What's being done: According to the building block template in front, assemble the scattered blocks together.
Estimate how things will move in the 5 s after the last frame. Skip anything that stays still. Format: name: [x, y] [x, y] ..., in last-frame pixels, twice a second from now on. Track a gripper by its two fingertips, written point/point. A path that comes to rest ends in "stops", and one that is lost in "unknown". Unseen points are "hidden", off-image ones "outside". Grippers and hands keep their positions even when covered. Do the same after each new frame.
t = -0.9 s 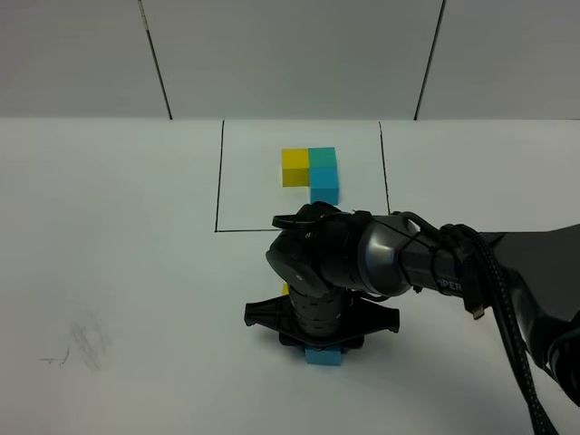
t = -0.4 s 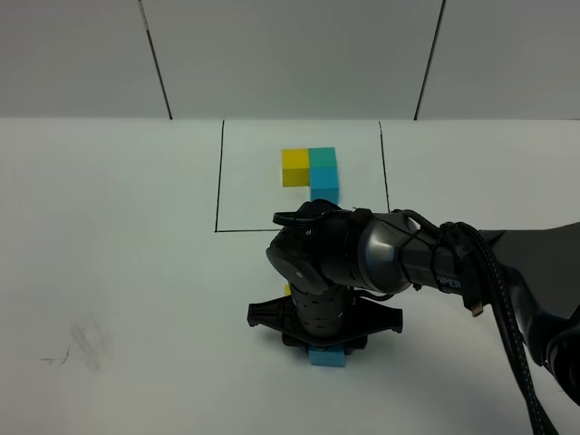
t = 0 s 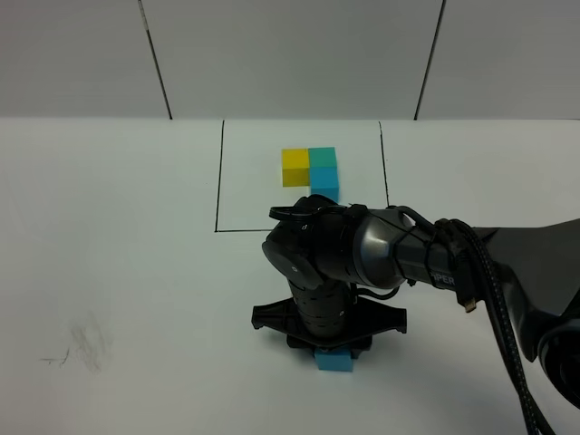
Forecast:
blue cube: [334, 348] [333, 349] [327, 343] stops
black robot gripper: [313, 352]/[355, 354] [311, 353]/[354, 356] [305, 347]/[348, 350] [305, 346]/[347, 349] [304, 345]/[347, 348] [301, 341]/[348, 343] [295, 324]/[348, 327] [402, 251]/[448, 254] [545, 161]/[578, 163] outside outside

